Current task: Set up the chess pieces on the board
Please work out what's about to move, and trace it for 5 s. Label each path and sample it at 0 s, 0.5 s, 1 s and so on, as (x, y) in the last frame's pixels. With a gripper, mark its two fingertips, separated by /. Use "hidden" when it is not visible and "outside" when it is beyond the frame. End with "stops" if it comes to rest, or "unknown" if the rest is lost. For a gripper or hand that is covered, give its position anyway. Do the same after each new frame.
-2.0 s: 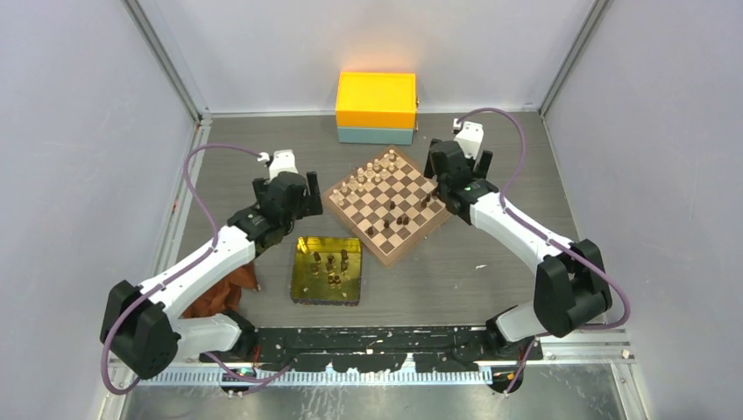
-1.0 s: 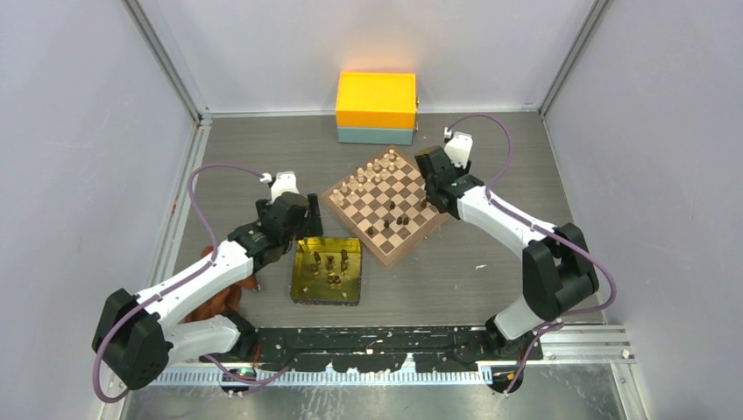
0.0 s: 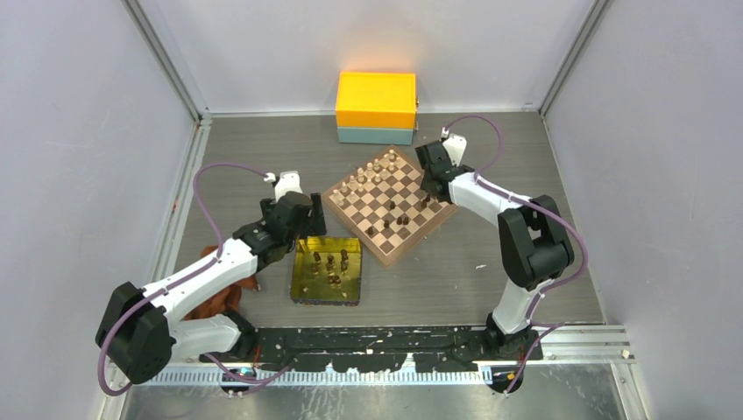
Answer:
robot's right gripper: (432, 185)/(441, 188) (434, 187)/(442, 190) (435, 189)/(438, 191) (434, 189)/(438, 190) (434, 189)/(438, 190) (434, 190)/(438, 191) (432, 182)/(436, 183) (426, 182)/(429, 183) (417, 189)/(420, 189) (413, 196)/(417, 196) (412, 202)/(415, 202)

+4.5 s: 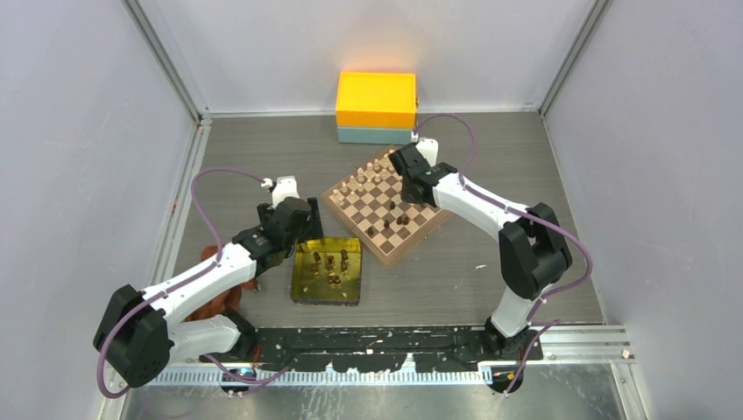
robot's right gripper: (413, 196)/(417, 196) (411, 203)/(415, 203) (410, 207)/(414, 207) (407, 208)/(415, 209) (405, 208)/(417, 209) (409, 209)/(414, 209) (410, 209)/(414, 209) (405, 209)/(422, 211) (405, 196)/(420, 198) (421, 185)/(432, 188) (422, 194)/(432, 195)

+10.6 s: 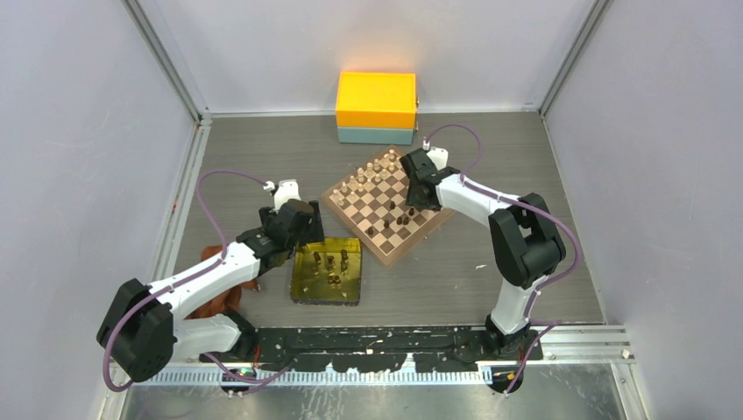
robot's right gripper: (416, 203)/(430, 205) (418, 198)/(430, 200) (409, 200)/(419, 201) (400, 207)/(408, 207) (400, 213)/(407, 213) (400, 214)/(407, 214) (398, 215)/(405, 215) (399, 217)/(404, 217) (399, 216)/(402, 216) (396, 206)/(400, 206) (421, 185)/(425, 185)

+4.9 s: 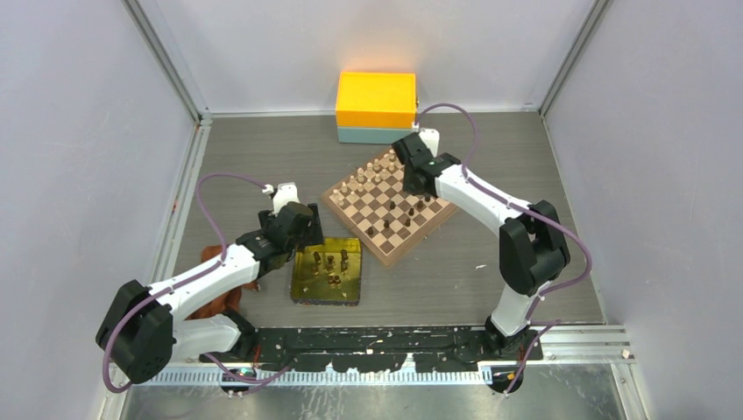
robot's right gripper: (415, 187)/(419, 187) (437, 180)/(440, 181) (437, 188)/(441, 189) (437, 188)/(440, 189) (435, 187)/(441, 188) (432, 186)/(443, 188) (419, 177)/(430, 179) (405, 206)/(415, 206) (405, 213)/(414, 213) stops

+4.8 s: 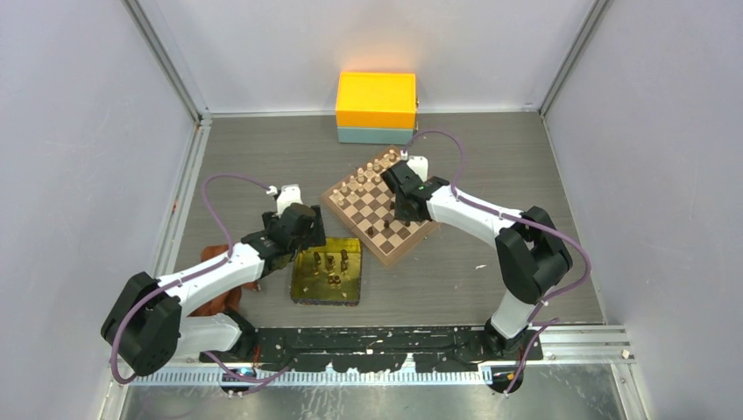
robot's right gripper: (403, 215)/(411, 215) (405, 219)/(411, 219) (406, 220)/(409, 220) (402, 215)/(406, 215) (400, 215)/(407, 215) (396, 210)/(407, 210) (386, 196)/(396, 196) (389, 199)/(396, 199) stops

